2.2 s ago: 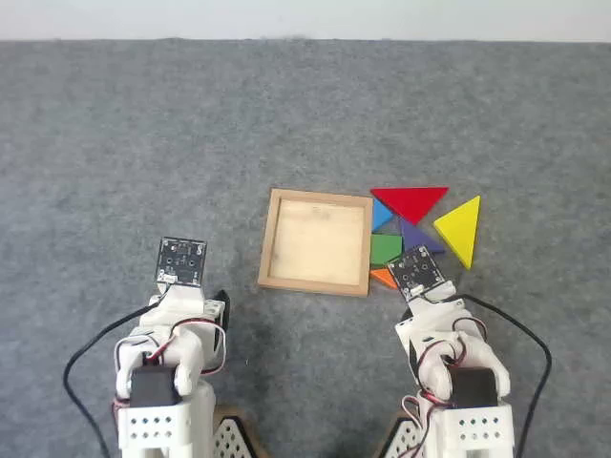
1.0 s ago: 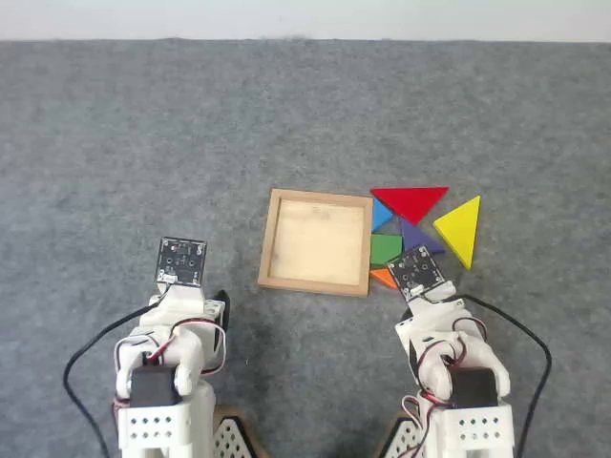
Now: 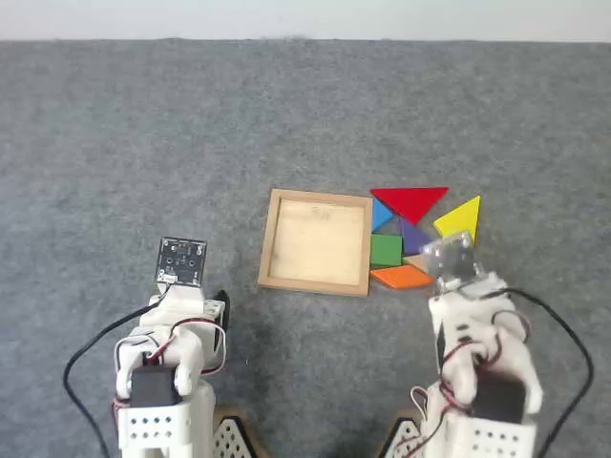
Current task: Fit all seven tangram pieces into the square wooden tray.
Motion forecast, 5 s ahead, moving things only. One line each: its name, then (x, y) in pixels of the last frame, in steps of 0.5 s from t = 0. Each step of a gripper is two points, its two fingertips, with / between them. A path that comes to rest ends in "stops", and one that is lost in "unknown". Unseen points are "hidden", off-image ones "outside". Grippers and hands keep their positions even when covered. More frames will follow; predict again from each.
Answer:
right gripper: (448, 296)/(445, 287) (463, 218)/(461, 208) (450, 218)/(446, 195) (452, 232)/(450, 202) (455, 238)/(458, 204) (457, 239)/(463, 203) (458, 240)/(467, 202) (459, 244)/(465, 203) (461, 245)/(468, 204) (462, 244)/(471, 205) (462, 242)/(473, 206)

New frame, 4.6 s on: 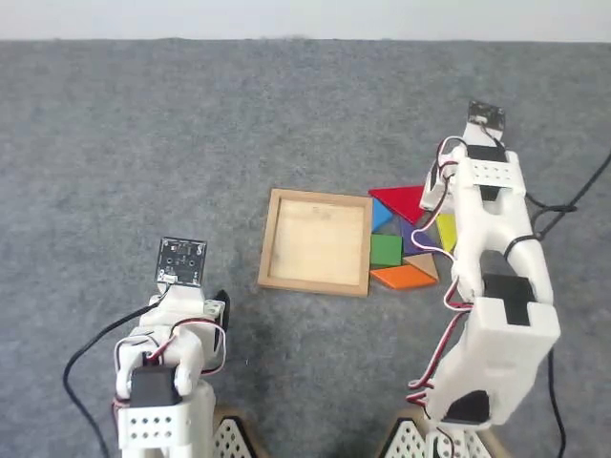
large yellow triangle: (461, 227) (462, 225) (462, 223) (469, 233) (470, 233) (462, 218) (428, 210) (354, 211) (330, 213) (322, 215) (319, 216)
right gripper: (462, 244)/(472, 205) (463, 242)/(473, 207) (463, 239)/(475, 208) (471, 248)/(480, 218) (472, 248)/(479, 218) (464, 234)/(471, 203) (432, 224)/(430, 197) (366, 219)/(341, 202) (345, 219)/(314, 207) (349, 213)/(317, 202) (373, 196)/(341, 182)

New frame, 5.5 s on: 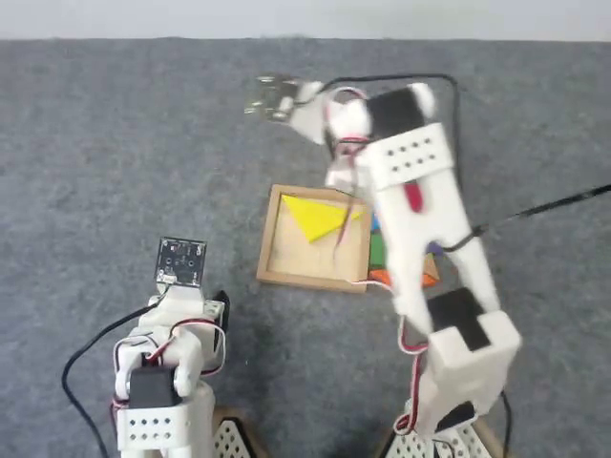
large red triangle: (409, 197) (409, 197) (415, 197) (425, 199) (435, 200) (453, 201) (469, 204) (475, 210) stops
right gripper: (398, 178)/(365, 162) (423, 204)/(390, 190) (438, 215)/(407, 199) (447, 214)/(419, 194) (456, 214)/(431, 190) (473, 216)/(451, 189) (485, 216)/(466, 188) (478, 209)/(456, 181) (478, 217)/(454, 188) (478, 224)/(452, 195) (479, 225)/(453, 197)

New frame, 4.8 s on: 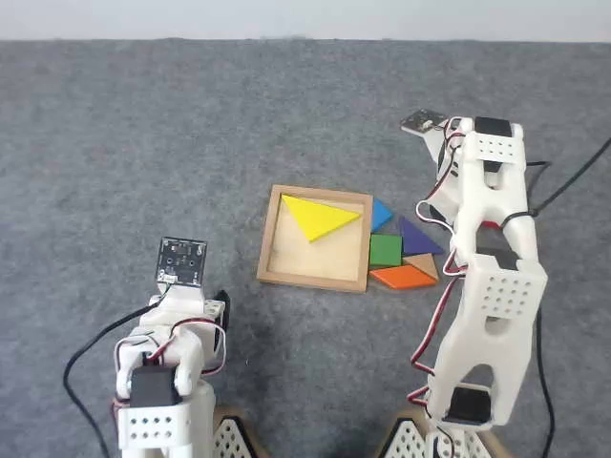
large red triangle: (475, 210) (475, 210) (476, 210) (475, 215) (475, 215) (474, 216) (474, 217) (473, 217) (472, 217) (472, 217) (457, 208)
right gripper: (478, 224)/(452, 195) (479, 227)/(455, 201) (481, 226)/(460, 199) (478, 229)/(463, 200) (476, 229)/(463, 199) (473, 229)/(463, 198) (471, 229)/(463, 198) (470, 227)/(462, 192) (467, 228)/(458, 198) (468, 228)/(459, 199) (456, 220)/(446, 192)

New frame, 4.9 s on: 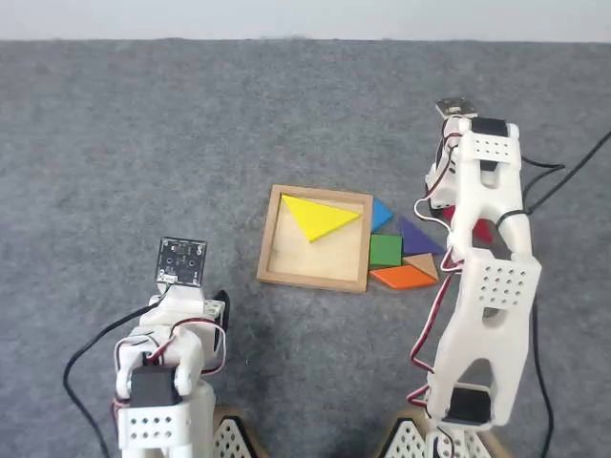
large red triangle: (472, 217) (415, 186) (357, 202) (343, 224) (344, 237) (345, 245) (346, 249) (347, 249) (344, 249) stops
right gripper: (471, 228)/(463, 199) (416, 197)/(400, 172) (362, 213)/(336, 194) (345, 234)/(328, 210) (341, 244)/(337, 214) (340, 253)/(339, 222) (339, 238)/(337, 205) (359, 191)/(351, 163) (373, 229)/(368, 209) (373, 245)/(367, 231) (360, 238)/(352, 225)

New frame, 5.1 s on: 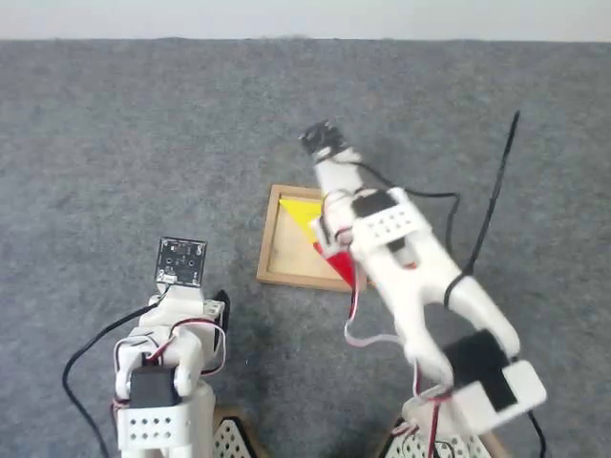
large red triangle: (341, 250) (342, 248) (346, 240) (348, 235) stops
orange parallelogram: (403, 277) (403, 277) (403, 277) (403, 277) (403, 277) (403, 277) (407, 285) (411, 295) (416, 305) (381, 269) (329, 257)
right gripper: (356, 237)/(348, 223) (341, 264)/(333, 252) (356, 251)/(348, 238) (373, 244)/(365, 230) (400, 266)/(388, 245) (406, 285)/(389, 262) (409, 291)/(391, 268) (412, 294)/(396, 272) (415, 296)/(400, 275) (378, 260)/(361, 240) (326, 250)/(306, 235)

